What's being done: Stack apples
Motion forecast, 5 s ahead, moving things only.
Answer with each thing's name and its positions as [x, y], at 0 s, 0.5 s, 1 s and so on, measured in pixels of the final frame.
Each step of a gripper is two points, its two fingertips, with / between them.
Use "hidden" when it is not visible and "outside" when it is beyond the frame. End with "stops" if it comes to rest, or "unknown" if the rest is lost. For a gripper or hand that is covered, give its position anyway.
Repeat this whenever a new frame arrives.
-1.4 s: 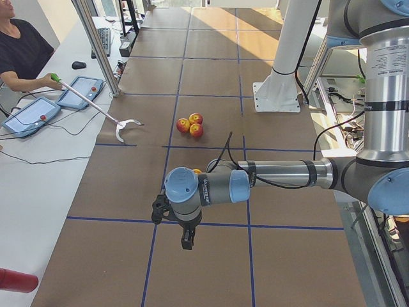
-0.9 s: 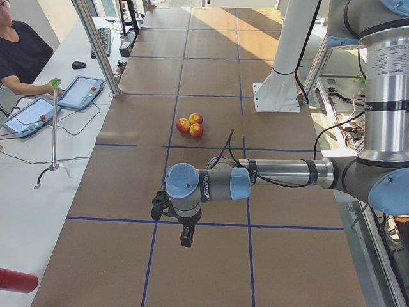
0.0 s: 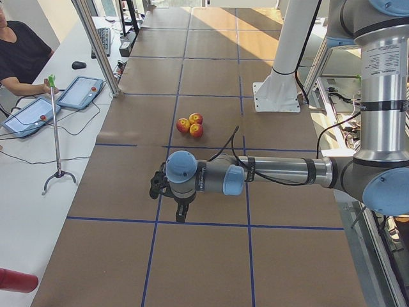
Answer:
red-yellow apple: hidden hidden [196, 177] [196, 177] [196, 177] [194, 170] [192, 154] [190, 137] [190, 126] [191, 118] [192, 117]
robot's left gripper: [183, 217]/[189, 195] [191, 193]/[192, 174] [194, 185]/[194, 168] [194, 182]/[194, 165] [194, 184]/[194, 168] [195, 186]/[195, 170] [195, 185]/[195, 172] [192, 156]/[191, 144] [191, 126]/[189, 115] stops

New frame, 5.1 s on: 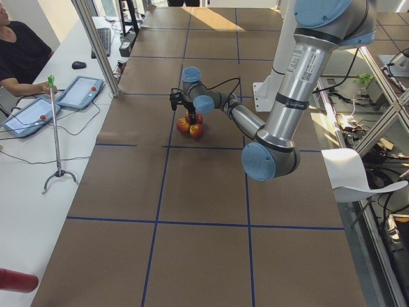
robot's left gripper: [192, 125]/[190, 114] [193, 125]/[191, 114] [193, 125]/[191, 114] [193, 124]/[191, 111] [185, 117]/[183, 103] [174, 126]/[175, 111] [170, 168]/[176, 151] [173, 236]/[182, 212] [184, 248]/[191, 222] [187, 249]/[192, 223] [191, 251]/[196, 225]

